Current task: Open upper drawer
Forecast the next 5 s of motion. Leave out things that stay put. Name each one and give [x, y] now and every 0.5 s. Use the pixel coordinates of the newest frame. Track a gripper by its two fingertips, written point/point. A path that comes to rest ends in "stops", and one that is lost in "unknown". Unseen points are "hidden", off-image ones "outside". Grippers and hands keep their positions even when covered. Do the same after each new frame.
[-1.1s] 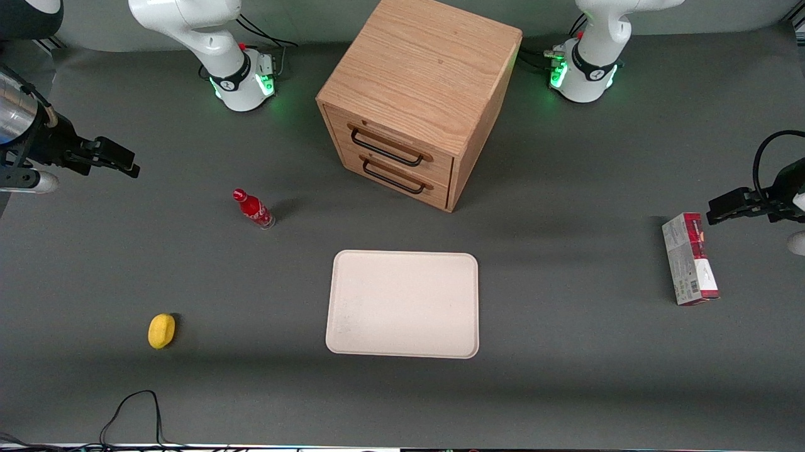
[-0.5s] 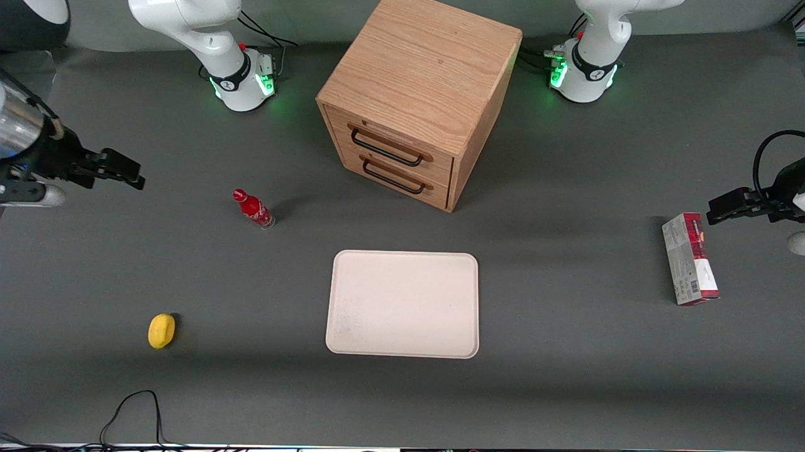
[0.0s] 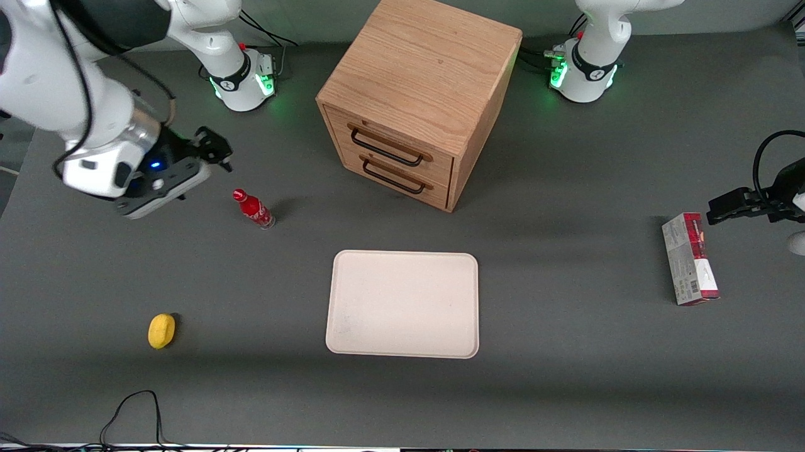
wooden upper drawer with black handle: [409, 100] [409, 100] [409, 100] [409, 100] [409, 100] [408, 102] [399, 119] [388, 142] [376, 166] [365, 187] [365, 187]
gripper: [184, 195]/[227, 169] [273, 167]/[306, 131] [340, 174]/[363, 137] [364, 186]/[383, 151] [369, 179]/[387, 144] [368, 185]/[386, 151] [352, 207]/[369, 172] [324, 237]/[342, 201] [303, 264]/[324, 228] [294, 277]/[317, 241] [288, 282]/[312, 246]

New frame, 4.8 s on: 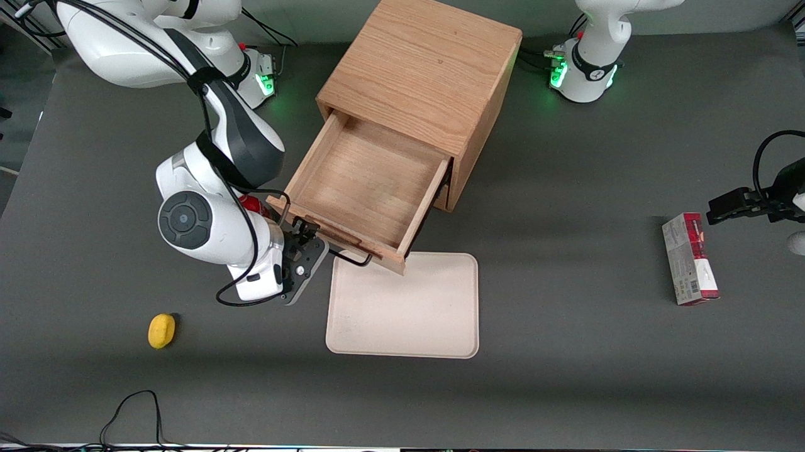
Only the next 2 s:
gripper: [293, 278]/[316, 243] [260, 291]/[289, 254] [150, 258]/[192, 230] [117, 176]/[162, 174] [96, 181]/[139, 180]

